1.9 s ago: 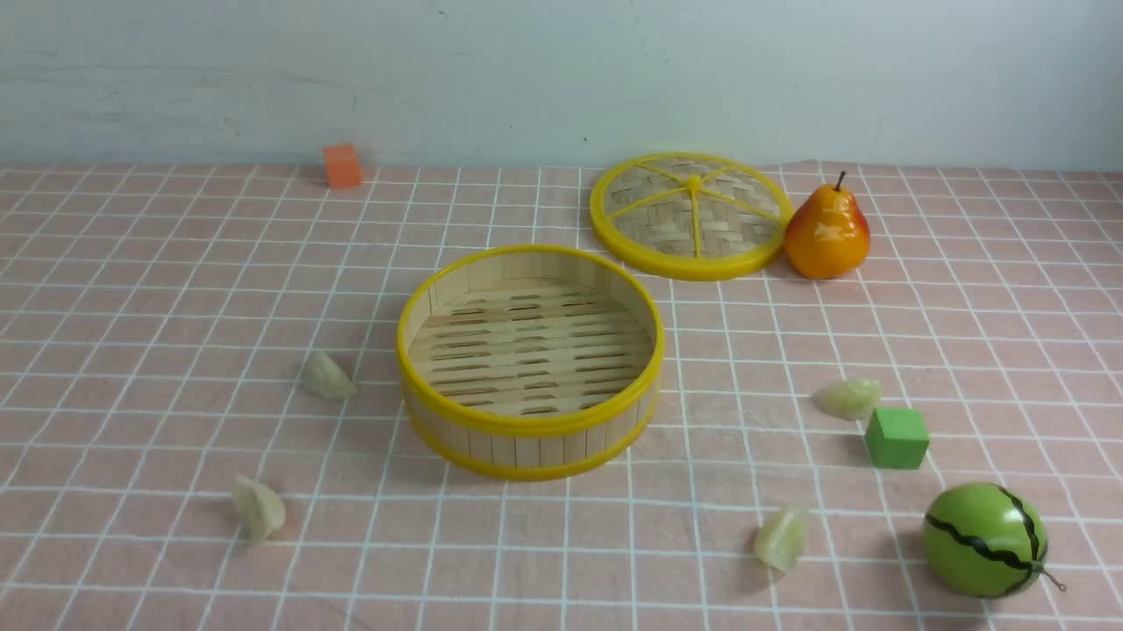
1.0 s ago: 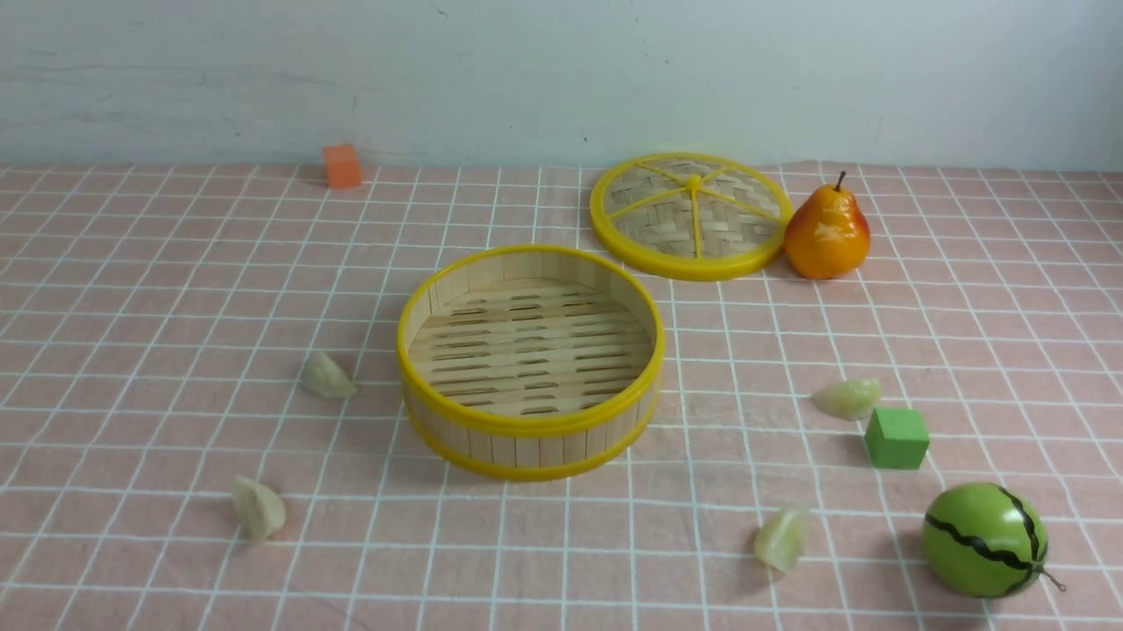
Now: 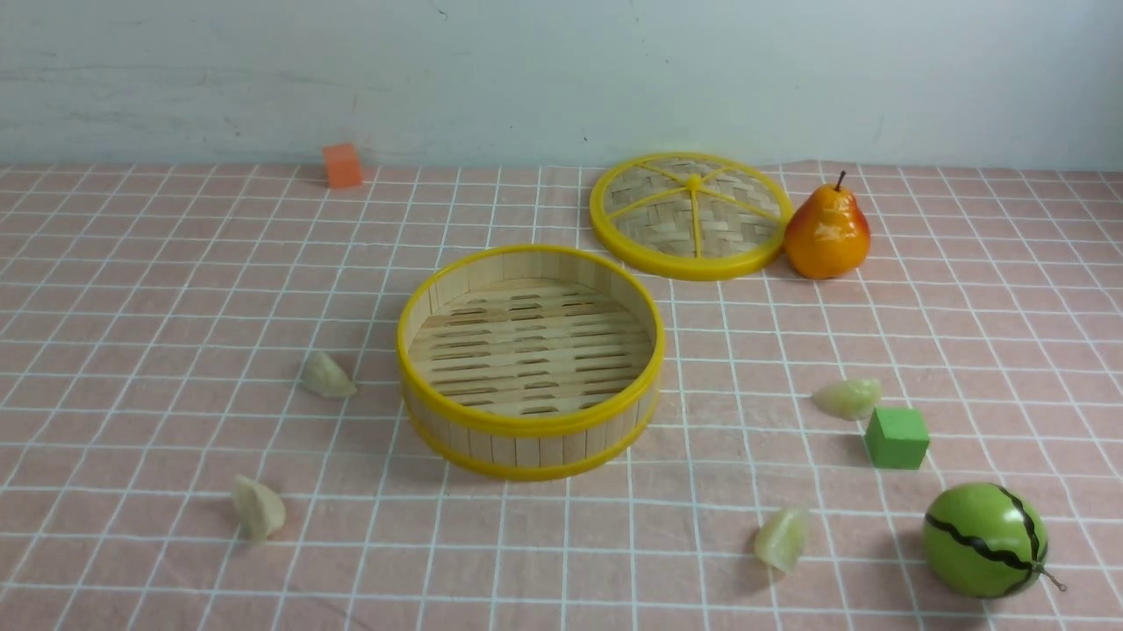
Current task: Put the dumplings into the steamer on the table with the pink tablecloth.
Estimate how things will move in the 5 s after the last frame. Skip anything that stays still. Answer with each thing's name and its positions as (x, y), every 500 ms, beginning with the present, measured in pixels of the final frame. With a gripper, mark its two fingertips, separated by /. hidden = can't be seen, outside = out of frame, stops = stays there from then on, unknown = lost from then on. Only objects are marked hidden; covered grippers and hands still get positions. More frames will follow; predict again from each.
white dumpling: (326, 375) (326, 375) (326, 375) (327, 375) (351, 360) (456, 282) (479, 337) (479, 337) (479, 337) (479, 337) hidden
robot's left gripper: outside outside (152, 342)/(157, 340) (291, 334)/(314, 324) (325, 372)/(356, 362) (453, 264)/(486, 264) (443, 287)/(501, 292) (241, 450)/(314, 436) (243, 530)/(303, 514) (284, 419)/(321, 410) (486, 360)/(520, 362)
robot's right gripper: outside outside (1087, 520)/(1088, 520) (955, 554)/(956, 553) (949, 546)/(950, 546) (938, 528)/(941, 527) (937, 528)/(941, 527) (927, 532)/(931, 532) (926, 538)/(932, 538) (929, 547)/(936, 546) (923, 535)/(931, 534)

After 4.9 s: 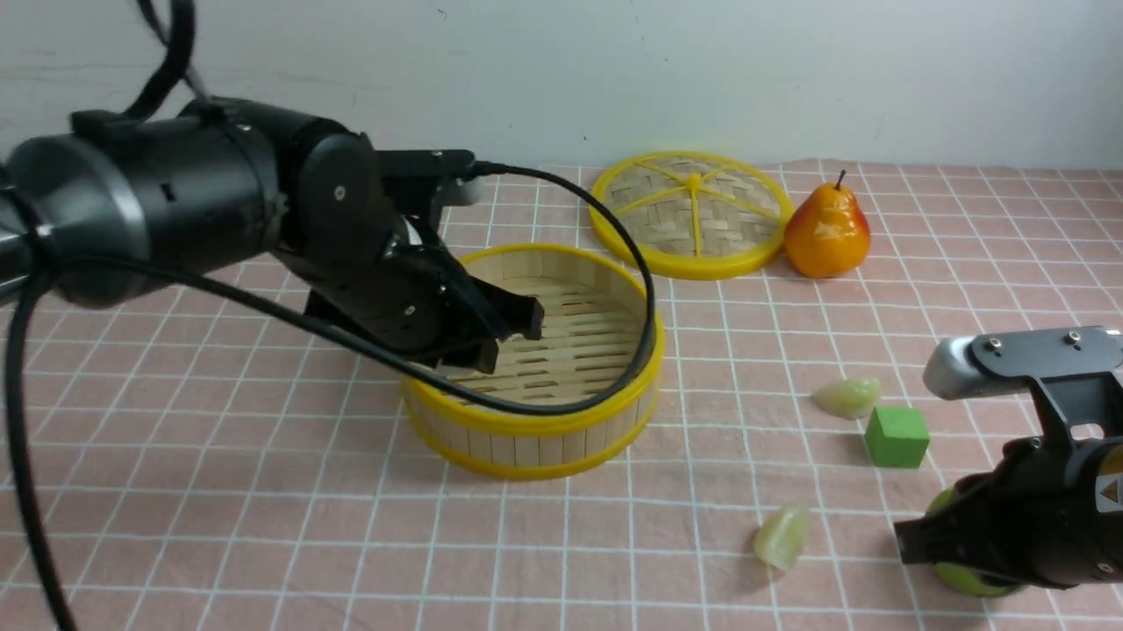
pale green dumpling: (848, 398) (848, 398) (848, 398) (848, 398) (849, 400) (862, 415) (868, 415) (741, 357) (583, 312) stops
green cube: (897, 436) (897, 436) (897, 436) (897, 436) (897, 436) (902, 449) (906, 457) (904, 452) (904, 452) hidden hidden
robot's left gripper: (461, 356)/(496, 358) (489, 385)/(541, 391) (367, 164)/(408, 164) (93, 550)/(101, 552) (76, 629)/outside (84, 602)/(93, 605) (82, 601)/(92, 604) (80, 584)/(90, 588) stops
robot's right gripper: (923, 535)/(930, 534) (926, 543)/(935, 541) (959, 429)/(994, 427) (819, 369)/(886, 358) (810, 402)/(849, 378) (830, 429)/(879, 400) (849, 434)/(871, 418) (637, 255)/(660, 244) (546, 304)/(591, 292) (616, 248)/(664, 233) (771, 600)/(821, 577)

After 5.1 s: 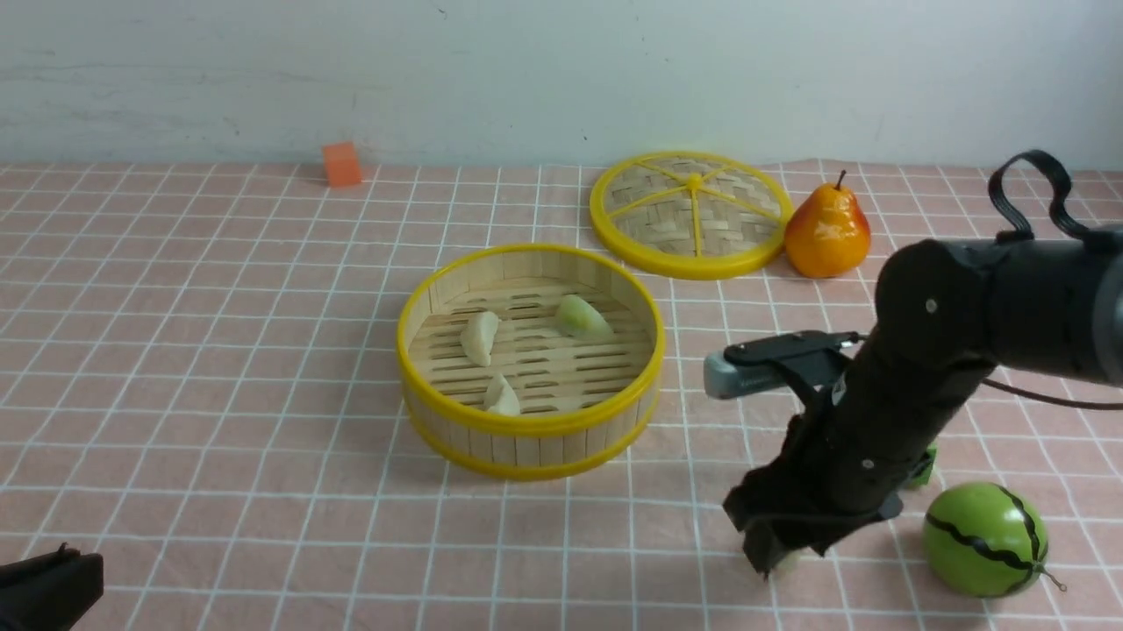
pale green dumpling: (783, 538) (784, 533) (621, 294) (561, 351) (522, 384) stops
robot's left gripper: (80, 569)/(93, 573) (76, 566)/(92, 571) (77, 557)/(95, 562) (77, 554)/(97, 560) (74, 559)/(96, 565) (72, 561)/(97, 568) (71, 560)/(98, 568) (70, 560)/(99, 569) (69, 561)/(100, 569) (68, 560)/(101, 570) (66, 604)/(101, 616)
robot's right gripper: (749, 560)/(802, 542) (741, 548)/(773, 538) (598, 324)/(626, 312) (533, 346)/(566, 332) (579, 240)/(614, 219) outside outside outside outside stops

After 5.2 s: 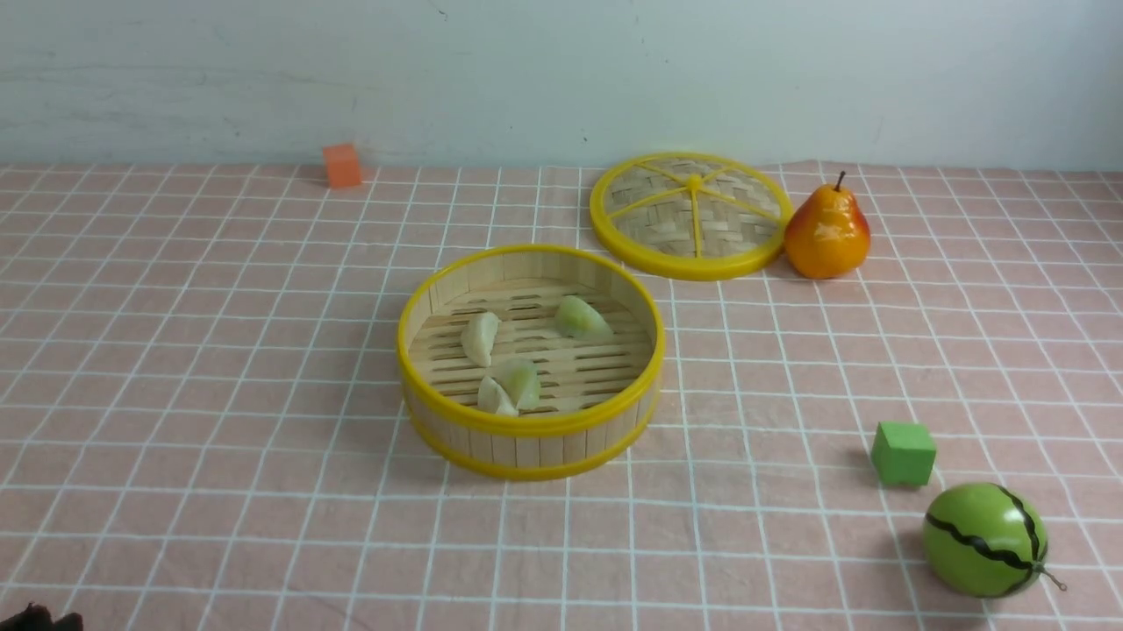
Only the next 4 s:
robot's left gripper: (45, 628)/outside outside outside stops

